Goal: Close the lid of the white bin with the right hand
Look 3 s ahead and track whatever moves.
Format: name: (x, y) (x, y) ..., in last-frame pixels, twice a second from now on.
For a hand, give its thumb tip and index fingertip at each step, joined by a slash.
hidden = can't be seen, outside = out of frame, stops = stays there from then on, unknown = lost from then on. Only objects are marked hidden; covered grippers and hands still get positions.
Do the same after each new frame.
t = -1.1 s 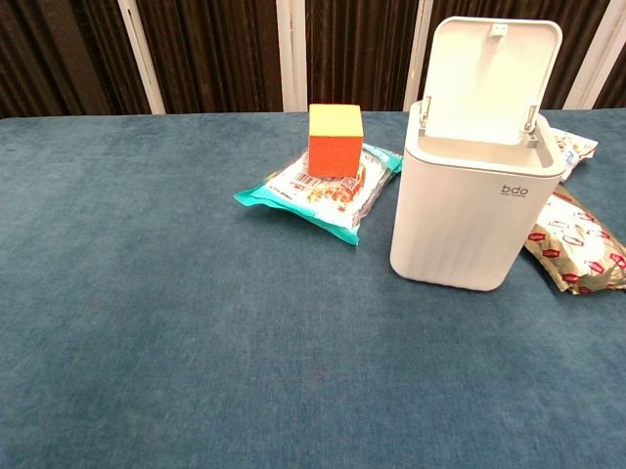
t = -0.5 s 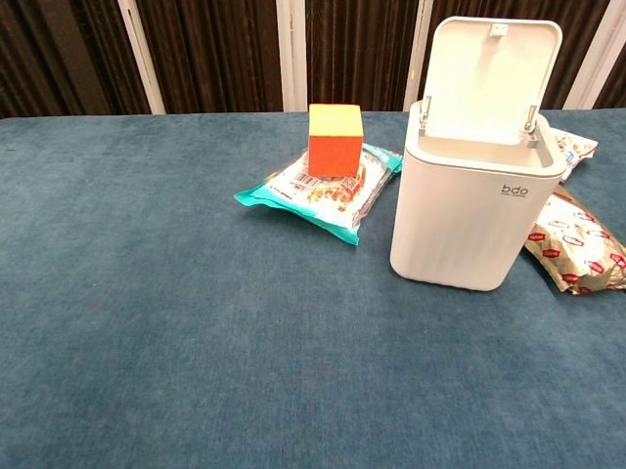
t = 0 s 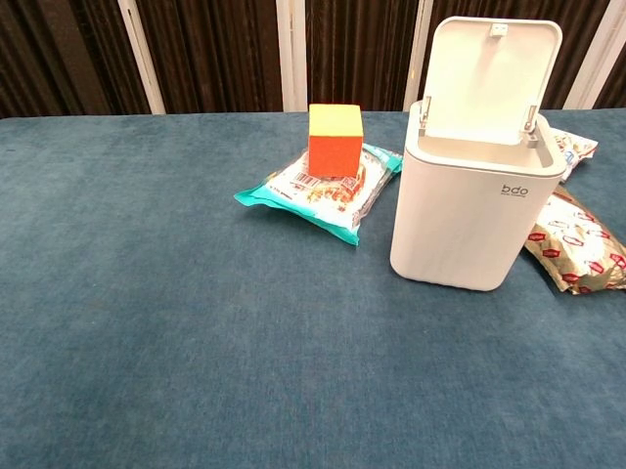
white bin lid: (490, 80) (490, 80) (490, 80) (493, 81) (491, 97) (482, 131) (480, 133)
right robot hand: outside outside (581, 83)/(537, 9) (570, 102)/(521, 24) (584, 135)/(518, 61) (583, 192)/(474, 137) (571, 213)/(467, 152)

